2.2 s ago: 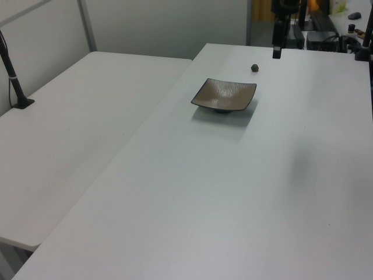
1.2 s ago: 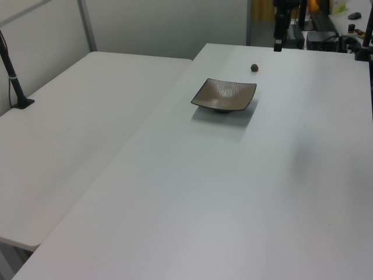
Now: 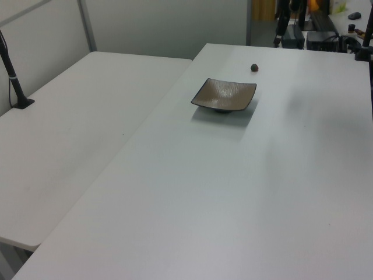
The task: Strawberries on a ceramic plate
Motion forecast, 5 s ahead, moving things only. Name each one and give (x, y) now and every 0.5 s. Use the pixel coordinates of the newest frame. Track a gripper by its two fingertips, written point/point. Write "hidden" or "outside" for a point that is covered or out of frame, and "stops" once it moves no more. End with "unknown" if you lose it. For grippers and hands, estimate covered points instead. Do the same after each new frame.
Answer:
small dark red strawberry: (255, 68) (255, 68) (255, 68) (255, 68) (255, 68) (255, 68) (255, 68) (254, 67) (251, 55) (245, 41) (242, 42)
gripper: (278, 32)/(276, 43) (278, 29)/(272, 41) (271, 38)/(263, 48) (266, 49)/(257, 57) (262, 58)/(254, 65) (260, 60)/(252, 68) (257, 64)/(251, 70) (256, 65)/(252, 68) (253, 51)/(249, 54) (245, 34)/(242, 37) (244, 40)/(241, 42)

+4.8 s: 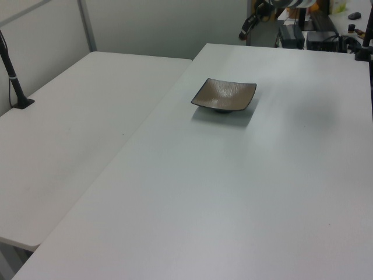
small dark red strawberry: (243, 36) (239, 53) (235, 70) (228, 86) (224, 94) (223, 99) stops
gripper: (245, 35)/(242, 37) (240, 51)/(237, 53) (236, 70)/(232, 71) (230, 85)/(226, 87) (223, 91)/(220, 93) (225, 89)/(215, 95) (239, 67)/(229, 73) (268, 45)/(260, 51) (284, 37)/(275, 46) (287, 40)/(280, 49) (277, 46)/(272, 55)

